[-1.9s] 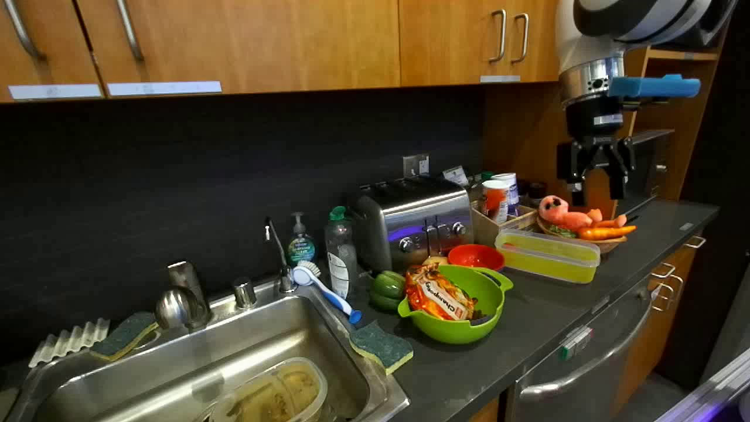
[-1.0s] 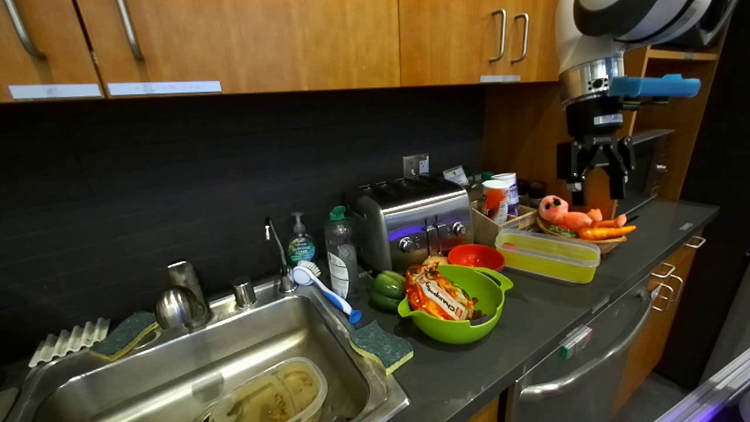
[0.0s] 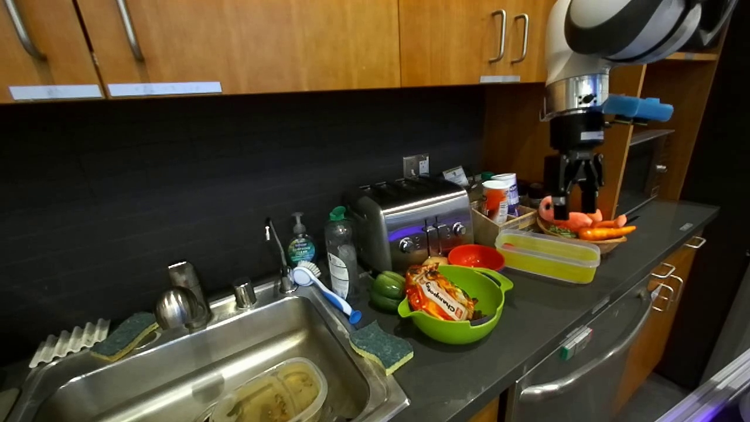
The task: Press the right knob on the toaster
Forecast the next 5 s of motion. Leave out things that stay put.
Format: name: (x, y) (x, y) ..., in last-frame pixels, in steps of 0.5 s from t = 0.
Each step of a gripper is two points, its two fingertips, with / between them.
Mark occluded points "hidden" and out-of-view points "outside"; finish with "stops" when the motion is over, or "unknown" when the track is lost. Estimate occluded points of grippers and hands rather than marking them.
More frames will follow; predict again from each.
gripper: (587, 214)/(563, 220) (561, 222)/(552, 231) (556, 220)/(572, 230) (567, 226)/(596, 235) (567, 225)/(596, 234) (531, 213)/(557, 224) (511, 207)/(545, 221) (514, 220)/(553, 235) (511, 229)/(532, 238) (495, 225)/(495, 226) (478, 225)/(478, 225)

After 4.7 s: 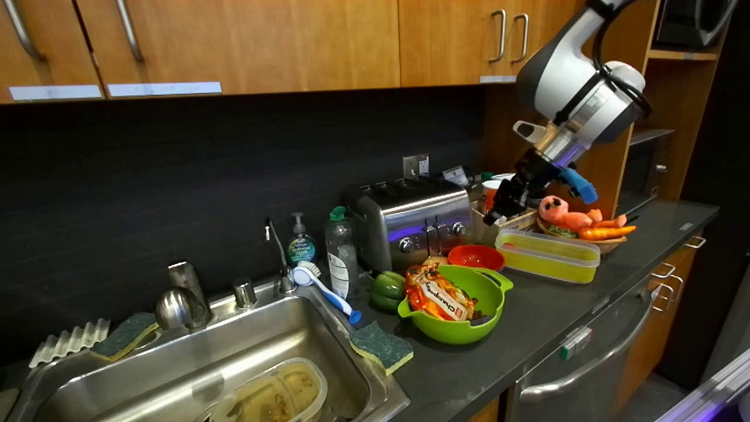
gripper: (486, 224)/(486, 224) (473, 226)/(473, 226) (468, 238)/(467, 238) (461, 241)/(461, 241) (461, 235)/(461, 235) (464, 240)/(464, 240) (462, 236)/(462, 236) stops

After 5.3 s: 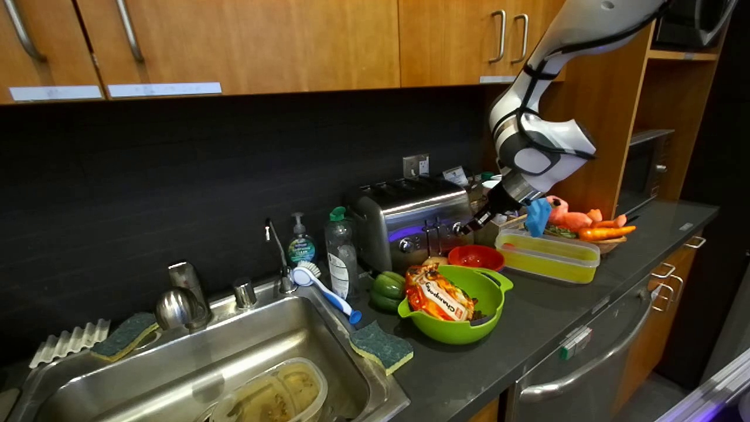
gripper: (463, 232)/(462, 232) (462, 237)/(462, 237) (460, 250)/(459, 250) (455, 244)/(455, 244) (451, 236)/(451, 236) stops

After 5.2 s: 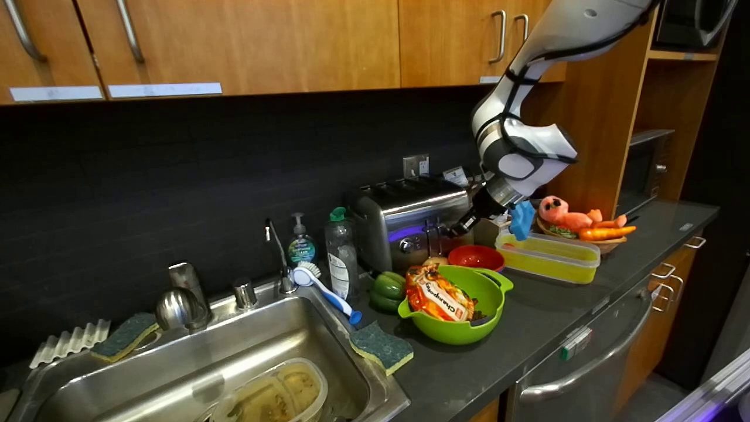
gripper: (448, 236)/(448, 236) (449, 235)/(449, 235) (449, 235)/(449, 235) (449, 234)/(449, 234) (450, 233)/(450, 233) (452, 238)/(452, 238) (460, 254)/(460, 254) (478, 264)/(478, 265) (491, 265)/(491, 266) (515, 280)/(515, 280) (548, 294)/(548, 295)

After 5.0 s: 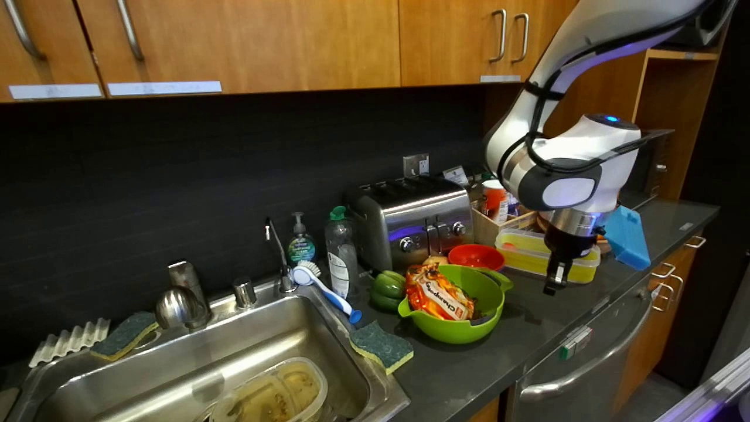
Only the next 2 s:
gripper: (548, 294)/(548, 295) (559, 303)/(559, 303) (559, 302)/(558, 304) (556, 291)/(554, 309) (539, 284)/(535, 312)

